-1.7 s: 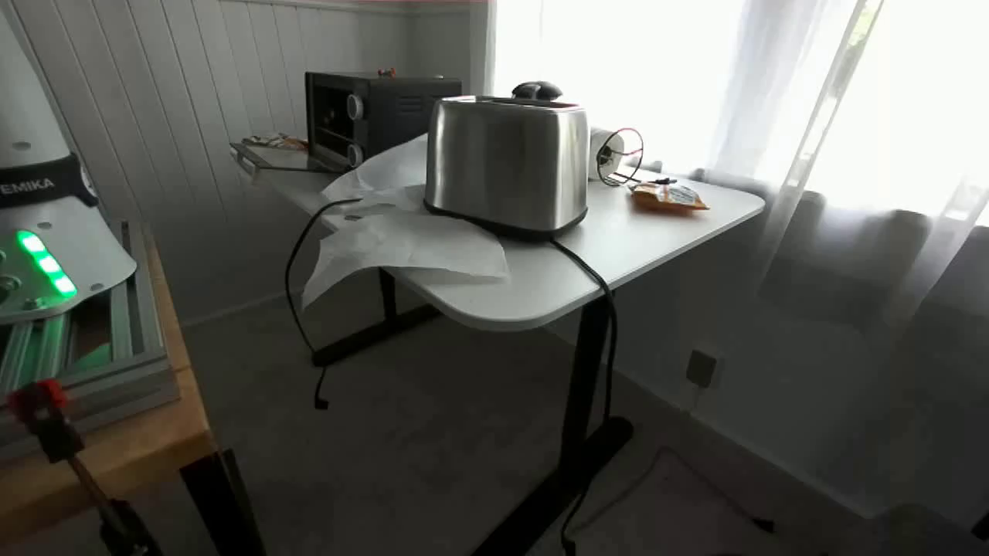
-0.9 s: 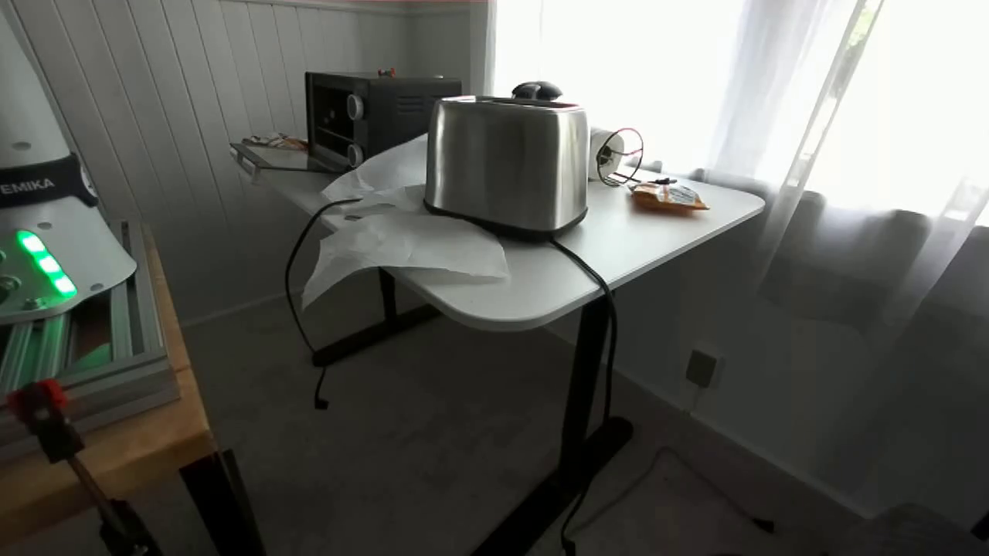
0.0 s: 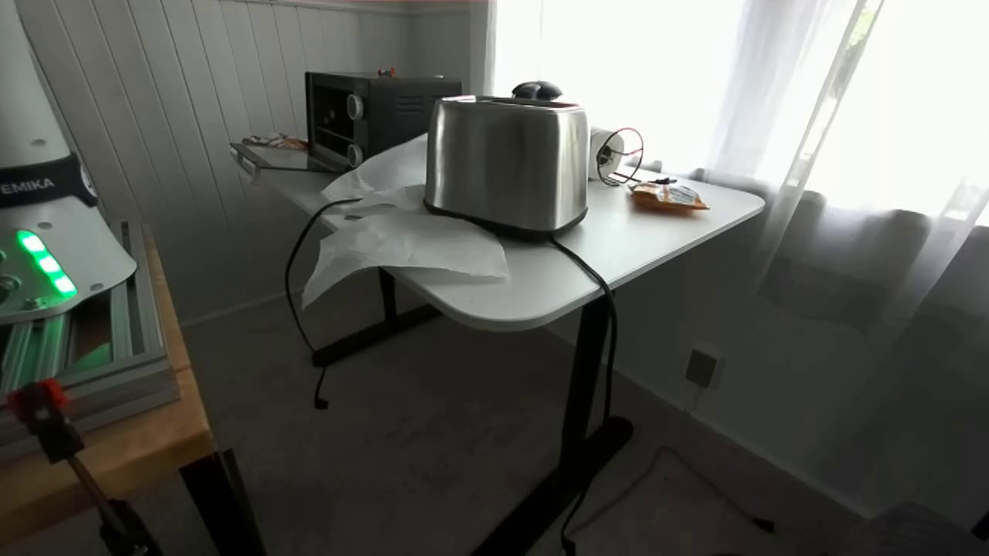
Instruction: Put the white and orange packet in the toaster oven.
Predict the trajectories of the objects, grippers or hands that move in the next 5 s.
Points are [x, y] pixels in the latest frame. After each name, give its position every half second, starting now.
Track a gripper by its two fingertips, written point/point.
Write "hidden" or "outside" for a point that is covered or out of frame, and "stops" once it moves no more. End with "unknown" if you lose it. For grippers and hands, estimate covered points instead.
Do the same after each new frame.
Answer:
gripper: outside [278, 13]/[239, 9] [282, 19]/[239, 16] [297, 51]/[250, 45] [291, 74]/[244, 67] [286, 77]/[239, 70] [268, 88]/[223, 83] [265, 98]/[223, 94] [271, 107]/[230, 103] [271, 107]/[231, 103] [264, 106]/[223, 99]

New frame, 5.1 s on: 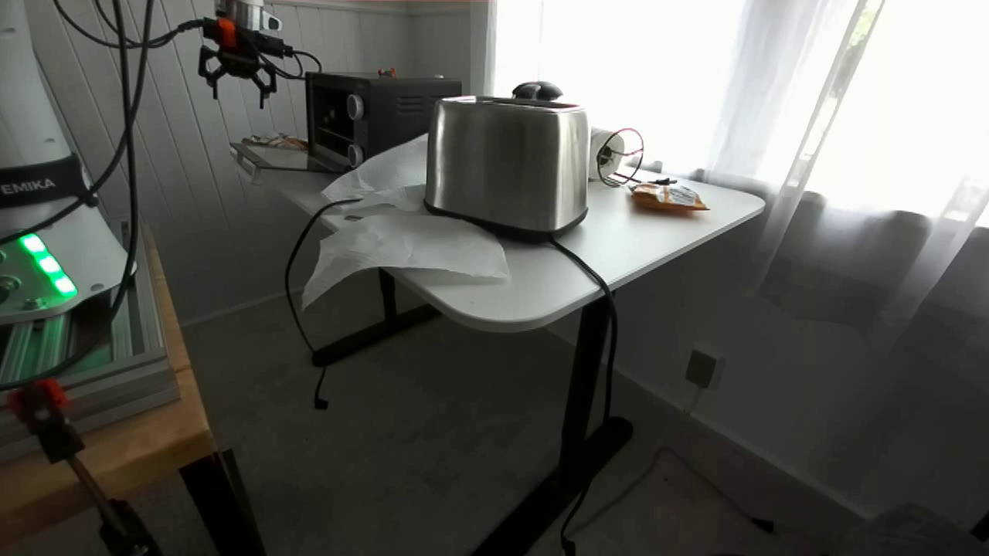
gripper: [260, 108]/[218, 99] [258, 112]/[216, 101] [262, 124]/[222, 113] [270, 134]/[231, 123] [282, 138]/[245, 131] [282, 144]/[256, 139] [274, 145]/[268, 144] [273, 145]/[270, 144] [284, 144]/[262, 140] [292, 145]/[256, 139] [288, 150]/[264, 146]

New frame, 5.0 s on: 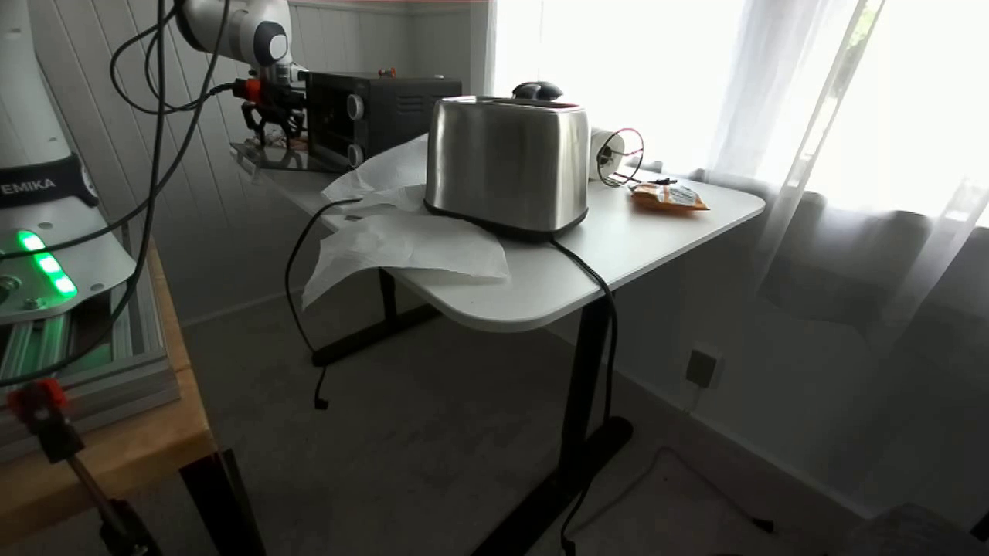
white and orange packet: [280, 144] [281, 142] [277, 136] [266, 120] [262, 113] [262, 110] [261, 108] [265, 110] [294, 117] [316, 119] [333, 122]
gripper: [288, 150]/[264, 146] [279, 148]/[274, 147] [269, 136]/[267, 136] [257, 116]/[256, 116] [244, 104]/[243, 104] [239, 103]/[238, 103] [244, 105]/[243, 105] [248, 106]/[247, 106] [274, 113]/[273, 113] [296, 116]/[295, 115] [315, 117]/[314, 117]

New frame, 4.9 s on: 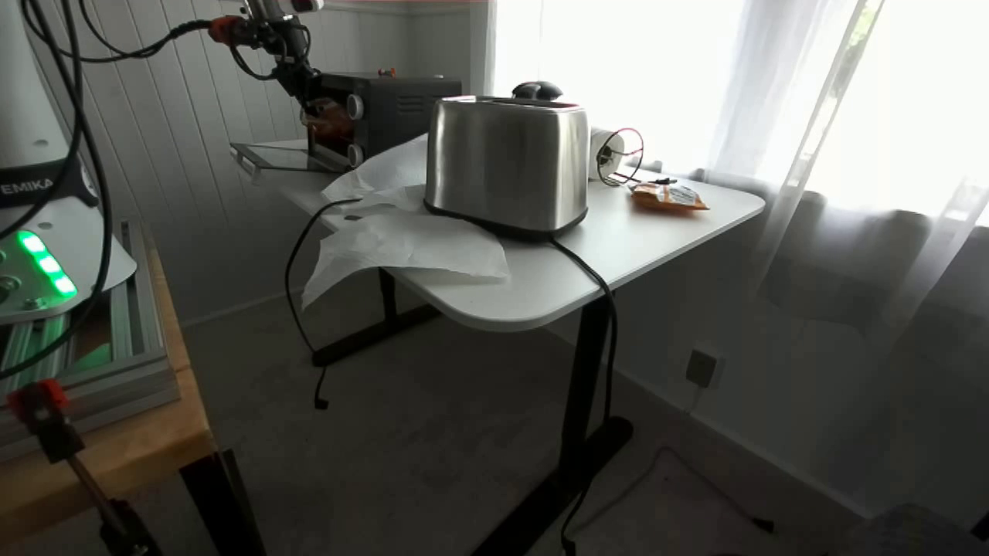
gripper: [313, 117]/[312, 117] [325, 114]/[325, 113] [331, 114]/[327, 113] [337, 113]/[319, 111] [327, 118]/[303, 114] [318, 125]/[306, 123] [314, 119]/[314, 119] [326, 116]/[325, 116] [332, 113]/[332, 113] [323, 118]/[310, 117] [304, 124]/[279, 121]

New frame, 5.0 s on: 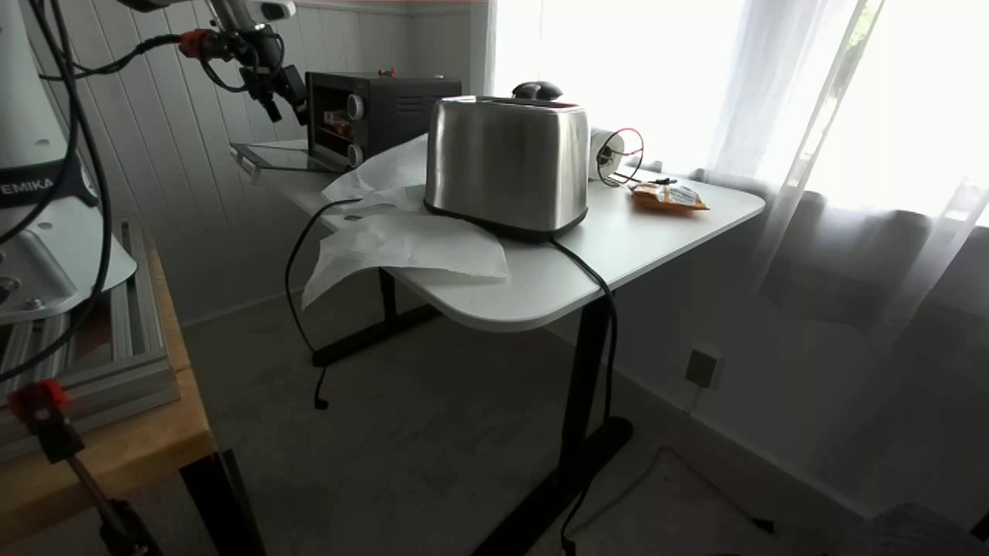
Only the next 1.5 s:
gripper: [304, 124]/[279, 121] [300, 91]/[273, 92] [285, 46]/[257, 53] [288, 11]/[258, 15]

